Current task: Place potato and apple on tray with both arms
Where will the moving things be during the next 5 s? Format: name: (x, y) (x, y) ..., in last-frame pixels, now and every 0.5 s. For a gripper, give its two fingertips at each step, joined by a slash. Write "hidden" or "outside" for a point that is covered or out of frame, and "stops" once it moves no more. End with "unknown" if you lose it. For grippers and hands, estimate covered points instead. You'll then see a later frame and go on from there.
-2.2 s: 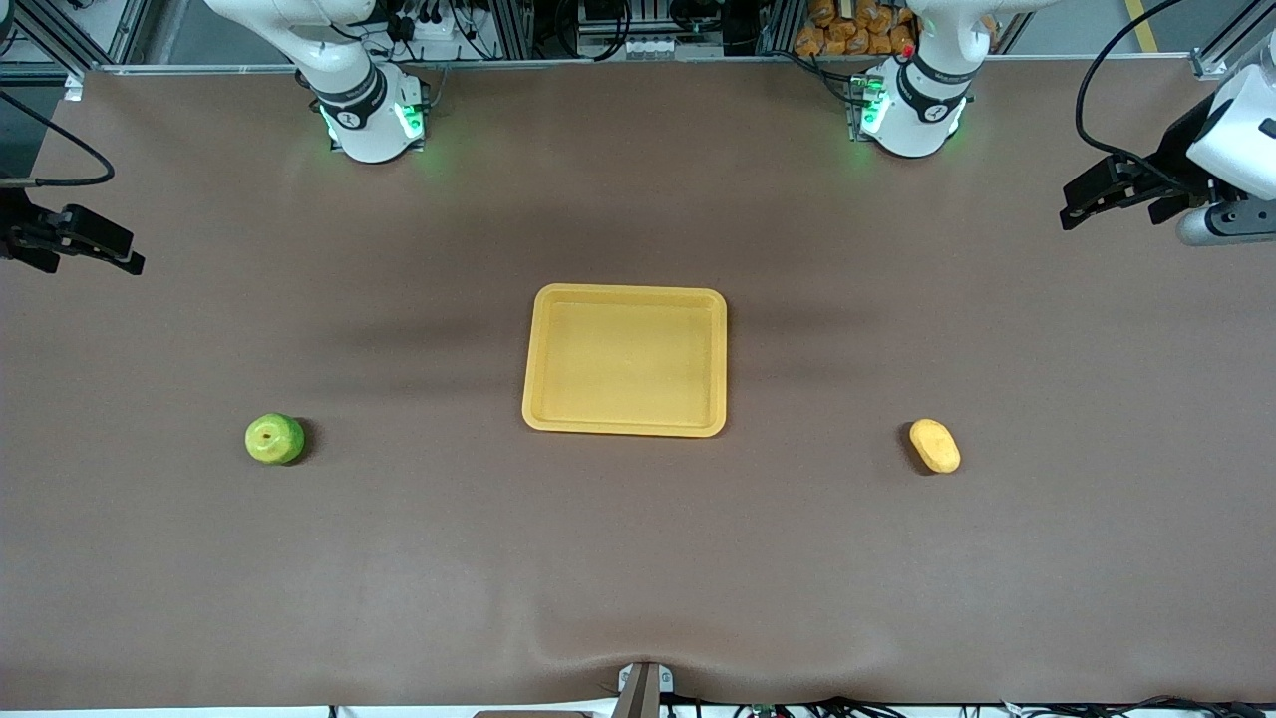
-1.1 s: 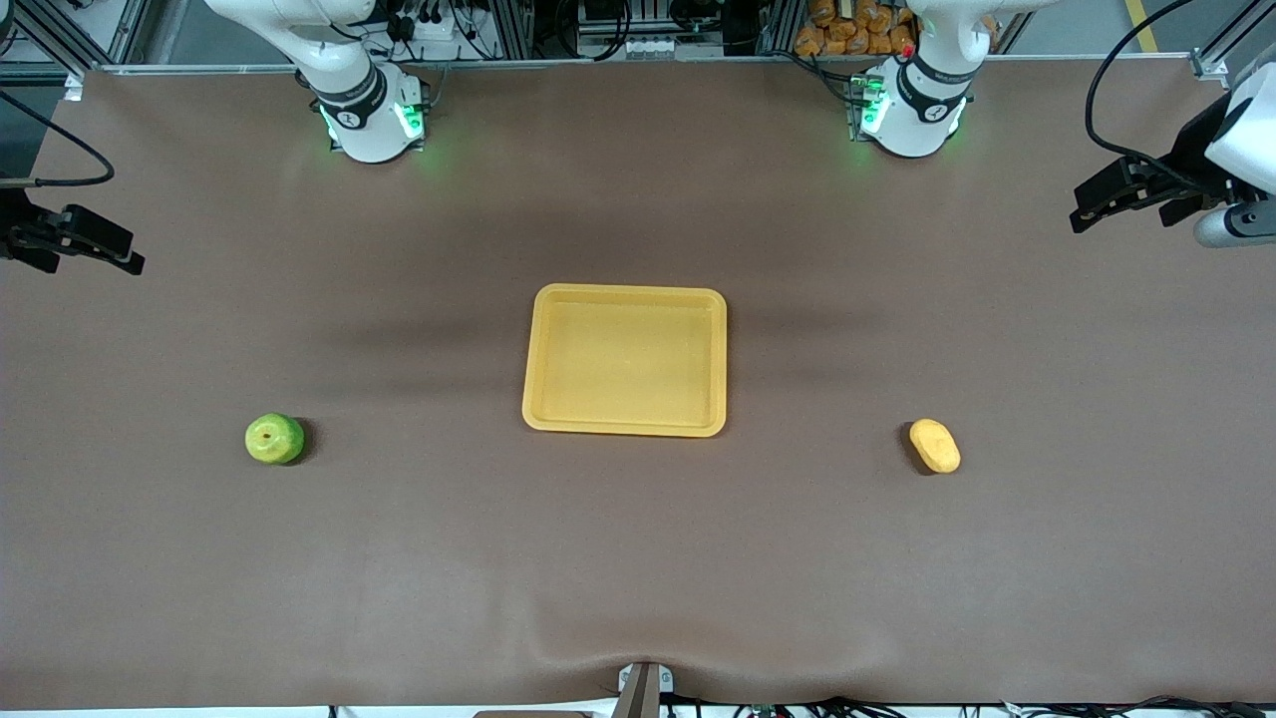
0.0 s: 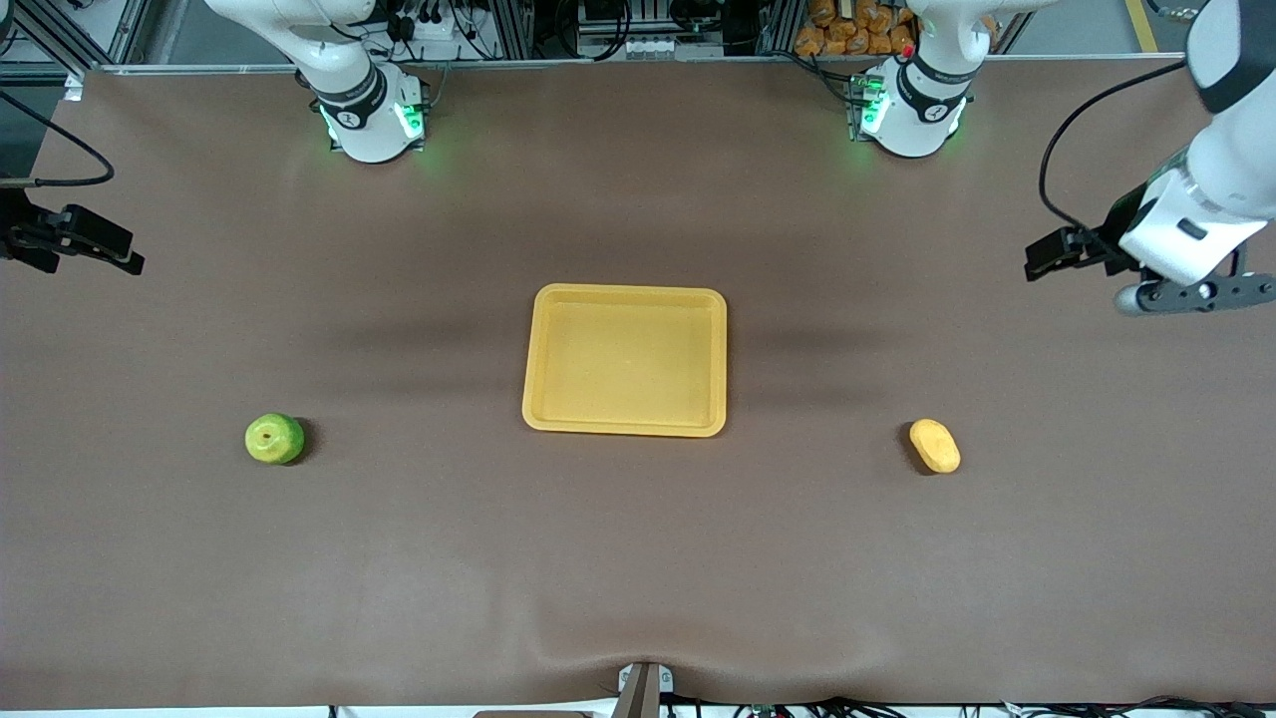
robot's left gripper: (1037, 281)/(1112, 274) (1007, 330)/(1075, 324) (998, 362)/(1062, 356) (978, 398)/(1037, 390) (950, 424)/(1003, 414) (944, 427)/(996, 418) (945, 446)/(993, 431) (938, 451)/(984, 435) (935, 460)/(975, 443) (931, 460)/(964, 447) (924, 461)/(950, 452)
robot's right gripper: (59, 265)/(138, 267) (68, 273)/(144, 274) (70, 274)/(146, 276) (65, 274)/(141, 277) (92, 291)/(165, 293) (139, 359)/(205, 361) (195, 424)/(255, 415) (216, 440)/(270, 425) (237, 446)/(287, 427) (244, 448)/(293, 430) (243, 456)/(288, 439)

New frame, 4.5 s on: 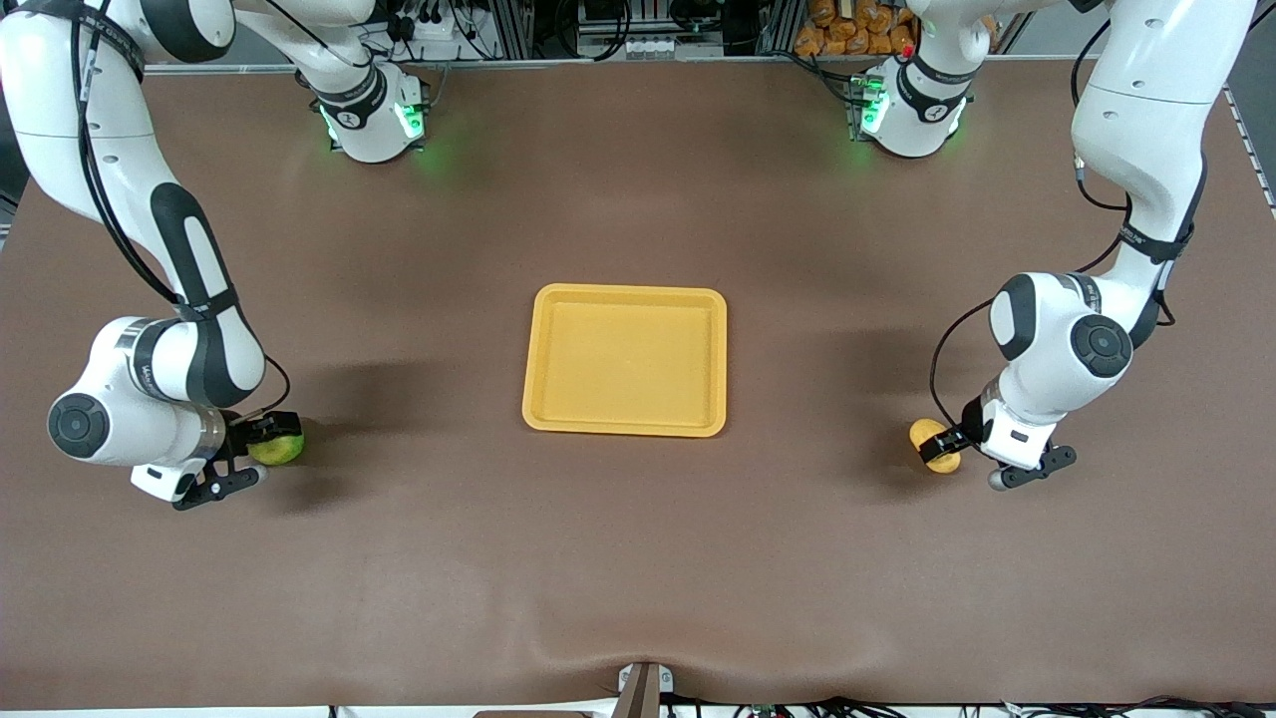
green apple: (275, 439) (276, 441) (294, 434) (372, 398) (477, 364) (540, 347) (559, 347) stops
yellow potato: (933, 445) (928, 446) (920, 440) (897, 415) (867, 397) hidden (764, 358) (728, 357) (709, 359) (698, 357) (694, 355)
robot's left gripper: (931, 460)/(965, 446) (925, 461)/(951, 452) (916, 459)/(945, 453) (888, 425)/(920, 422) (845, 404)/(880, 402) (789, 375)/(823, 372) (732, 357)/(763, 351) (705, 365)/(735, 357) (687, 371)/(716, 364) stops
robot's right gripper: (244, 448)/(293, 429) (244, 455)/(289, 438) (259, 446)/(308, 421) (342, 407)/(391, 387) (455, 358)/(506, 351) (507, 340)/(556, 339) (531, 341)/(576, 344) (534, 336)/(582, 340) (515, 338)/(568, 345) (394, 369)/(454, 373) (274, 362)/(337, 364)

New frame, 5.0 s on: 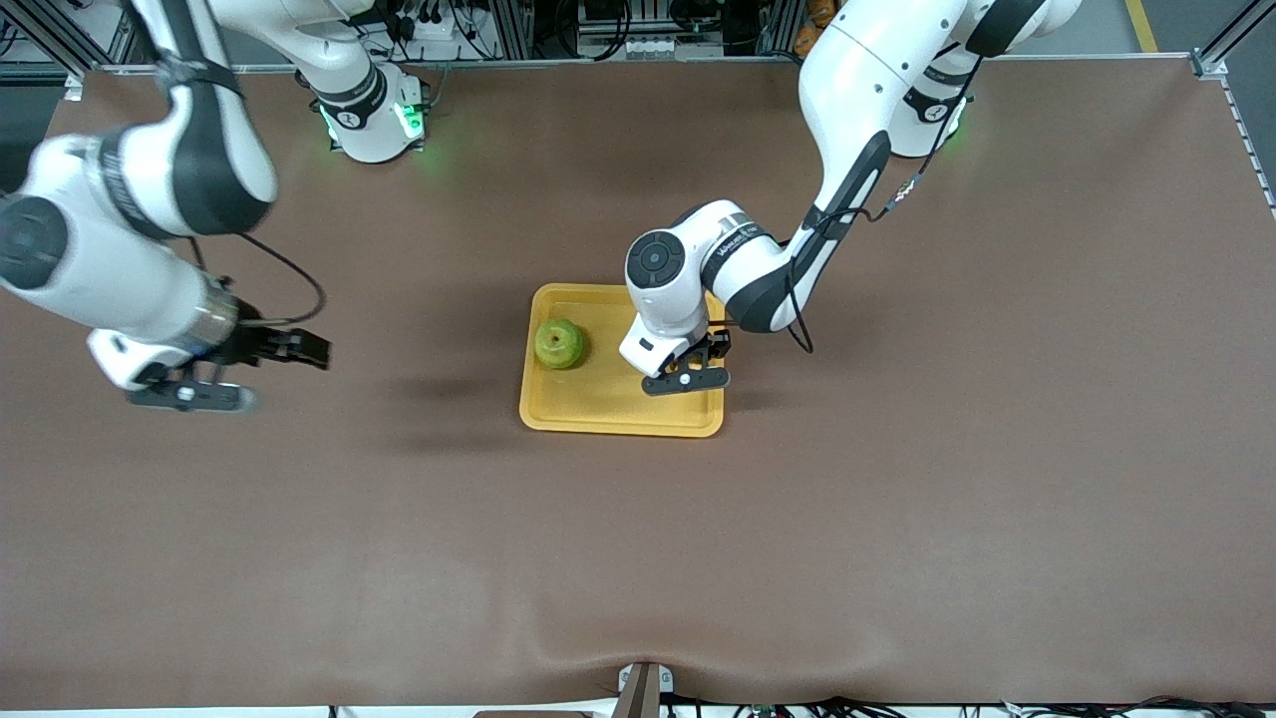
robot's left gripper: (678, 367)/(706, 363) (679, 367)/(708, 363) (668, 367)/(719, 360) (672, 375)/(725, 366) (731, 372)/(792, 354) (855, 345)/(924, 315) (985, 287)/(1069, 267) (1068, 260)/(1157, 258) (1072, 237)/(1162, 235) (1079, 242)/(1169, 241) (1066, 213)/(1157, 213)
robot's right gripper: (262, 359)/(325, 362) (132, 307)/(202, 309) (91, 258)/(165, 257) (48, 248)/(129, 246) (33, 238)/(117, 237) (35, 245)/(118, 245) (30, 252)/(114, 252) stops

